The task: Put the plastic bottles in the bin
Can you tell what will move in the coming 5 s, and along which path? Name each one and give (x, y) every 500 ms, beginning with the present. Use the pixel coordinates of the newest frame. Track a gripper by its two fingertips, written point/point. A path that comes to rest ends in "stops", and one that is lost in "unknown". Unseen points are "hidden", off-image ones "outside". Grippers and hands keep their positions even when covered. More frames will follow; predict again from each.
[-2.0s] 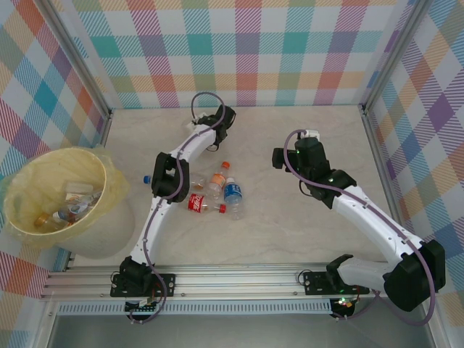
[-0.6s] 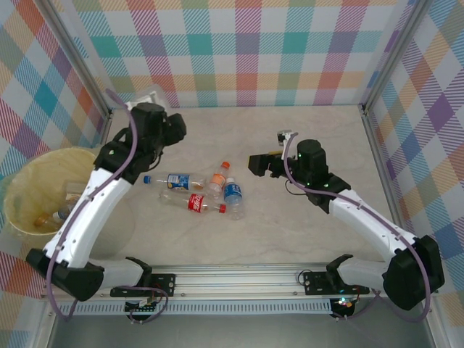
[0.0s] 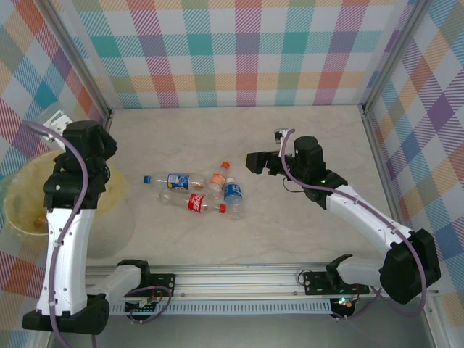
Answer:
clear bottle with white label: (64, 133) (45, 168) hidden hidden hidden (73, 216) stops
blue-label water bottle with white cap: (233, 199) (233, 199) (233, 199) (233, 199) (233, 199) (233, 199) (235, 197) (238, 197) (246, 188) (244, 178) (238, 169)
robot's left gripper: (71, 153)/(95, 135) (58, 188)/(78, 164) (50, 199)/(71, 168) (72, 180)/(93, 152) (131, 149)/(151, 130) (150, 143)/(170, 127) (149, 144)/(169, 128) (153, 148)/(173, 132) (186, 155)/(207, 141) (215, 162)/(232, 151) (228, 165)/(240, 159)
robot's right gripper: (246, 156)/(265, 154) (243, 152)/(261, 150) (241, 151)/(260, 149) (245, 152)/(265, 153) (241, 190)/(263, 191) (230, 206)/(251, 205) (233, 208)/(250, 207) (233, 209)/(251, 208) (241, 205)/(255, 204) (237, 188)/(248, 186) (228, 185)/(236, 181)

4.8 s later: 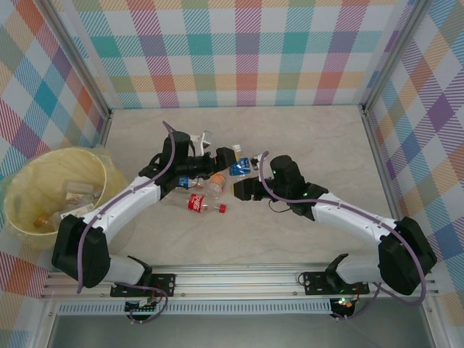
blue-label water bottle with white cap: (241, 172) (232, 165) (226, 164) (198, 156) (164, 145) (117, 140) (70, 152) (48, 185) hidden hidden hidden
robot's left gripper: (225, 167)/(239, 159) (233, 163)/(242, 160) (231, 162)/(239, 158) (207, 150)/(219, 145) (158, 138)/(174, 133) (102, 133)/(122, 126) (54, 146)/(74, 136) (26, 202)/(42, 188) (14, 210)/(37, 188) (39, 196)/(60, 169) (48, 192)/(65, 165)
robot's right gripper: (232, 187)/(241, 184) (223, 183)/(231, 179) (221, 183)/(234, 178) (229, 178)/(248, 172) (241, 169)/(265, 167) (240, 169)/(264, 168) (236, 168)/(260, 167) (231, 167)/(255, 167) stops

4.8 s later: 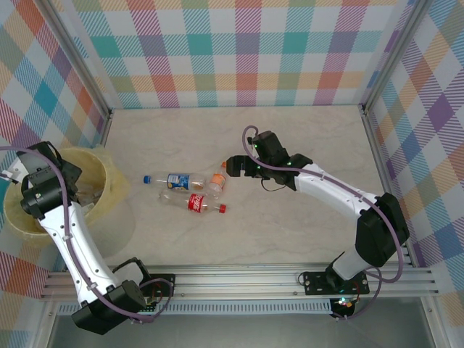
orange-label bottle with orange cap: (218, 181) (218, 181) (218, 181) (218, 181) (218, 181) (218, 182) (219, 182) (224, 162) (217, 146) (149, 125) (119, 146)
robot's left gripper: (43, 201)/(61, 173) (73, 156)/(90, 132) (154, 137)/(178, 122) (185, 162)/(209, 148) (212, 160)/(235, 162) (213, 166)/(233, 172) (217, 171)/(231, 175) (223, 150)/(235, 153) (211, 131)/(223, 132) (131, 109)/(146, 103) (67, 130)/(83, 120)
robot's right gripper: (230, 166)/(254, 166) (231, 168)/(255, 167) (233, 168)/(257, 168) (247, 169)/(271, 170) (255, 171)/(280, 173) (261, 173)/(286, 175) (263, 173)/(288, 176) (263, 173)/(288, 176) (262, 170)/(285, 173) (255, 171)/(278, 172) (248, 166)/(270, 168)

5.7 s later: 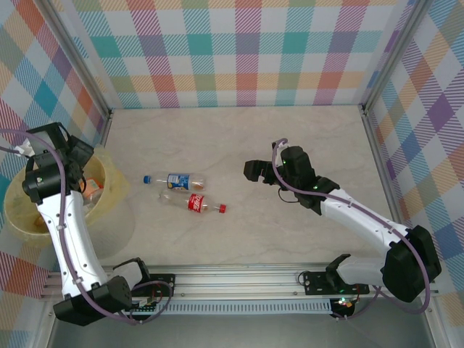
Coca-Cola bottle with red cap: (191, 202) (191, 202) (191, 202) (191, 202) (191, 202) (191, 202) (193, 206) (195, 211) (195, 192) (187, 163) (154, 145)
robot's left gripper: (59, 172)/(76, 149) (70, 162)/(88, 137) (116, 144)/(139, 124) (172, 166)/(196, 150) (165, 206)/(182, 184) (162, 213)/(174, 191) (164, 219)/(175, 199) (167, 210)/(176, 198) (167, 179)/(180, 170) (160, 137)/(177, 132) (130, 100)/(151, 97)
robot's right gripper: (247, 165)/(269, 167) (247, 166)/(269, 168) (248, 166)/(269, 167) (251, 166)/(274, 167) (252, 167)/(275, 169) (253, 168)/(276, 170) (253, 169)/(276, 171) (253, 169)/(276, 171) (252, 169)/(275, 171) (248, 161)/(269, 160) (234, 166)/(250, 153)

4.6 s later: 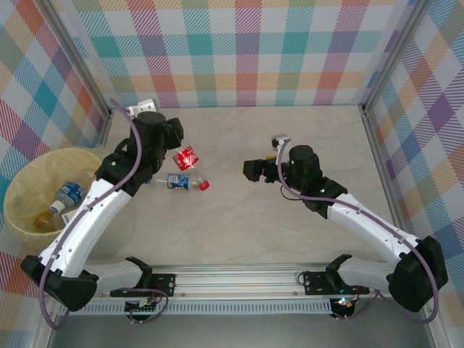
blue-label water bottle with white cap: (73, 191) hidden hidden hidden hidden hidden hidden hidden (62, 195) hidden (62, 195)
orange-label bottle with orange cap: (94, 190) hidden hidden (95, 190) (98, 186) (101, 180) stops
Coca-Cola bottle with red cap: (185, 157) (147, 142) (89, 144) (47, 165) (52, 179) (62, 177) (72, 174) (83, 180) (85, 187) stops
bin with yellow liner: (68, 201) (68, 201) (68, 201) (69, 200) (73, 199) (77, 198) stops
robot's left gripper: (156, 128)/(173, 123) (119, 97)/(141, 94) (39, 108)/(64, 99) (2, 164)/(21, 149) (21, 184)/(34, 168) (23, 179)/(39, 164) (40, 182)/(58, 165) (46, 169)/(74, 144) (73, 171)/(96, 147) (67, 165)/(89, 138) (135, 137)/(162, 119)
robot's right gripper: (245, 162)/(265, 158) (232, 167)/(248, 153) (229, 166)/(245, 152) (229, 166)/(245, 151) (226, 165)/(243, 150) (224, 162)/(240, 148) (223, 162)/(239, 148) (223, 163)/(239, 149) (222, 163)/(238, 149) (223, 162)/(240, 148) (233, 158)/(253, 146)

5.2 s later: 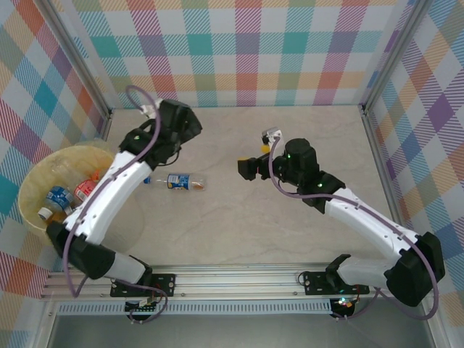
Pepsi bottle with blue cap: (175, 181) (175, 181) (173, 178) (174, 175) (175, 173) (178, 154) (135, 126) (80, 142) (57, 167) (59, 185) (62, 192)
robot's left gripper: (163, 137)/(189, 121) (176, 163)/(196, 146) (166, 178)/(179, 158) (165, 184)/(176, 165) (169, 180)/(178, 168) (174, 156)/(184, 149) (148, 115)/(163, 108) (65, 148)/(81, 137) (36, 192)/(50, 178) (57, 196)/(70, 182) (46, 199)/(68, 175)
robot's right gripper: (238, 160)/(260, 149) (250, 165)/(273, 154) (254, 168)/(277, 157) (255, 169)/(279, 158) (255, 169)/(279, 158) (252, 168)/(276, 159) (246, 167)/(269, 158) (242, 165)/(264, 156) (235, 162)/(256, 153) stops

